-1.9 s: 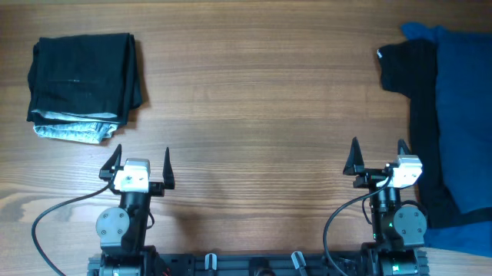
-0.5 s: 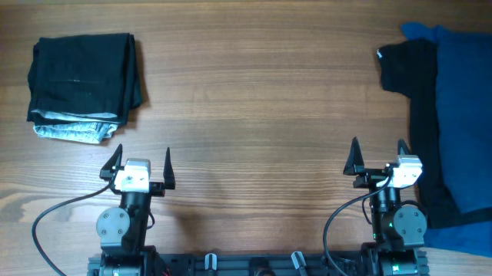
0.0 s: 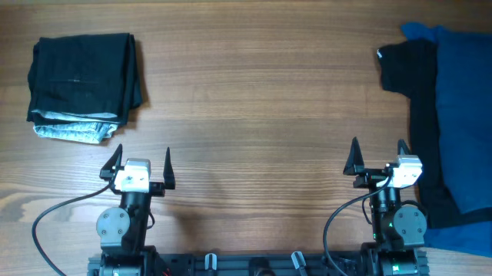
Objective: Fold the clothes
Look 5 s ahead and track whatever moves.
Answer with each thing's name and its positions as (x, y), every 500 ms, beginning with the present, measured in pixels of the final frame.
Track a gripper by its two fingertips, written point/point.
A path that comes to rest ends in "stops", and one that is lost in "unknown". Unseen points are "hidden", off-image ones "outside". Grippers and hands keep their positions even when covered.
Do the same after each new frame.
dark blue shorts: (470, 119) (470, 119) (470, 119) (470, 119) (470, 119) (470, 119) (470, 119) (470, 119) (471, 119) (472, 120) (358, 122)
robot's right gripper: (356, 139)/(398, 140) (356, 139)/(398, 140) (380, 136)/(426, 136) (413, 60)/(472, 66) outside (445, 38)/(482, 45) (431, 40)/(467, 46) (442, 36)/(475, 43) (446, 46)/(466, 50) (465, 41)/(468, 41) (260, 60)/(263, 59)

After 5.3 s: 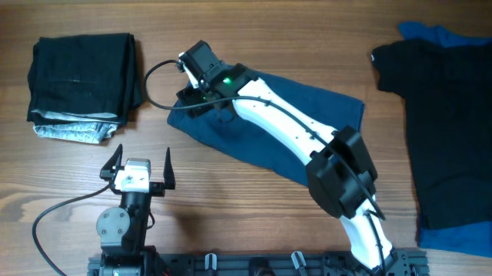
robot's left gripper: (123, 146)/(166, 149) (123, 146)/(166, 149) (123, 146)/(166, 149) (123, 146)/(166, 149) (123, 146)/(166, 149) (123, 146)/(166, 149) (126, 142)/(170, 148) (128, 95)/(171, 102) (169, 117)/(189, 117) (174, 123)/(188, 124) (178, 145)/(186, 143)
robot's right gripper: (186, 103)/(210, 90) (353, 76)/(394, 86) (376, 99)/(409, 114) (349, 115)/(349, 115) (352, 99)/(352, 99) (350, 80)/(360, 83) (347, 93)/(364, 98) (343, 94)/(367, 101) (343, 95)/(368, 102) stops

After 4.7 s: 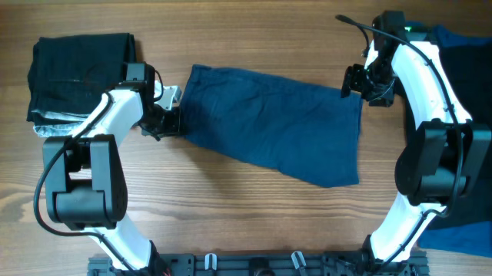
robot's left gripper: (178, 133)/(187, 132) (175, 154)/(188, 150) (165, 94)/(190, 89) (186, 82)/(205, 84) (183, 93)/(204, 95) (192, 96)/(202, 97) (195, 98)/(199, 98) stops
robot's right gripper: (343, 96)/(369, 103) (341, 97)/(370, 104) (340, 90)/(371, 97) (339, 89)/(371, 96) (339, 89)/(371, 96) (339, 89)/(371, 96) (341, 80)/(351, 79) (342, 82)/(353, 75) (335, 82)/(348, 73) (337, 83)/(341, 80) (343, 75)/(343, 75)

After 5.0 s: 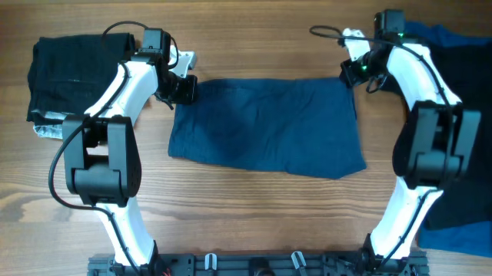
dark blue shorts: (270, 126) (270, 126) (268, 124) (265, 124) (255, 130) (252, 137) (251, 146) (245, 159) (241, 167) stops
robot's left gripper: (195, 98)/(198, 98) (195, 98)/(198, 98) (196, 86)/(196, 86) (185, 121)/(185, 121) (176, 146)/(177, 146) (173, 176)/(173, 175) (177, 203)/(180, 202) (172, 233)/(203, 227) (203, 163)/(218, 160) (177, 145)/(177, 145) (158, 133)/(161, 132)
robot's right gripper: (342, 76)/(342, 76) (339, 90)/(339, 90) (336, 92)/(337, 92) (339, 118)/(339, 118) (334, 170)/(334, 170) (331, 188)/(332, 188) (333, 190)/(333, 190) (325, 188)/(348, 196) (330, 126)/(349, 130) (315, 89)/(326, 89) (309, 87)/(323, 84)

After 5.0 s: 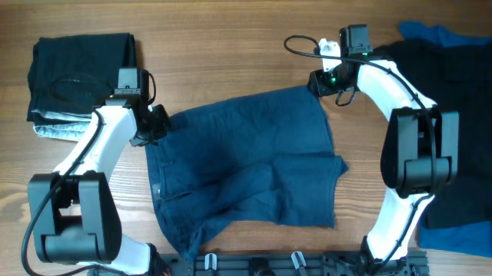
dark blue shorts: (241, 167) (241, 167) (241, 167) (244, 161) (247, 135) (254, 115) (261, 106) (261, 106) (261, 106) (262, 108) (271, 118)
robot's left gripper: (158, 133)/(161, 132) (152, 135)/(161, 131) (154, 138)/(162, 134) (162, 122)/(162, 122) (182, 80)/(182, 80) (189, 63)/(191, 63) (186, 45)/(194, 44) (147, 46)/(182, 41) (191, 141)/(191, 141) (201, 159)/(202, 159) (198, 179)/(201, 178)
robot's right gripper: (309, 87)/(323, 84) (294, 87)/(311, 81) (301, 90)/(312, 86) (311, 84)/(311, 84) (324, 66)/(324, 66) (333, 44)/(333, 44) (322, 31)/(354, 28) (340, 48)/(380, 46) (328, 146)/(330, 146) (320, 157)/(320, 157) (356, 185)/(356, 185)

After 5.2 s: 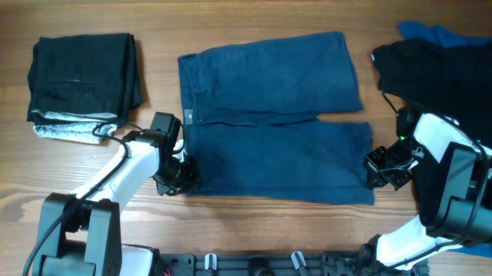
robot's left gripper: (192, 190)/(198, 188) (191, 198)/(191, 198) (206, 133)/(209, 132) (209, 147)/(209, 147) (208, 110)/(208, 110) (208, 123)/(208, 123) (209, 123)/(209, 122) (207, 124)/(207, 124) (207, 124)/(207, 124) (206, 125)/(206, 125) (194, 95)/(196, 94)
robot's right gripper: (369, 186)/(370, 187) (374, 142)/(381, 147) (355, 108)/(357, 109) (349, 127)/(353, 129) (283, 101)/(283, 101) (247, 119)/(247, 119) (257, 143)/(257, 144) (280, 145)/(280, 145) (312, 143)/(313, 143) (367, 137)/(368, 137) (312, 81)/(312, 81)

